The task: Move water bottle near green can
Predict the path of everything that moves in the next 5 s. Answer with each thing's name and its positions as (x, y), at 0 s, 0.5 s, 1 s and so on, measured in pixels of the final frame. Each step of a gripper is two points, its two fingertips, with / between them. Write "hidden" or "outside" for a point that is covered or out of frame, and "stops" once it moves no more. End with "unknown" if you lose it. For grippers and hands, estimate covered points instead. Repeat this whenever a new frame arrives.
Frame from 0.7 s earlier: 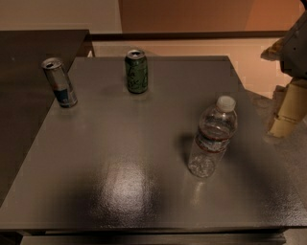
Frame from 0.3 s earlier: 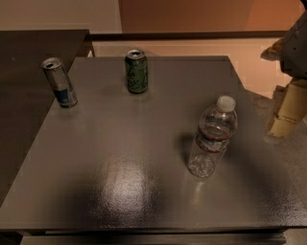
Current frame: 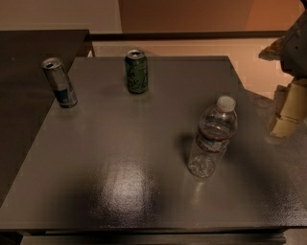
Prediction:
clear plastic water bottle: (212, 138) (212, 138) (212, 138) (212, 138) (210, 135) (208, 130) (205, 125) (192, 101) (179, 88) (170, 82) (164, 79)
robot gripper: (259, 56)/(271, 141) (243, 69)/(265, 151) (225, 80)/(253, 163) (210, 88)/(242, 170) (202, 93)/(228, 161) (196, 98)/(213, 146) (190, 103)/(197, 130) (177, 81)/(179, 103) (166, 69)/(166, 87) (157, 63)/(156, 79) (152, 60)/(150, 76)

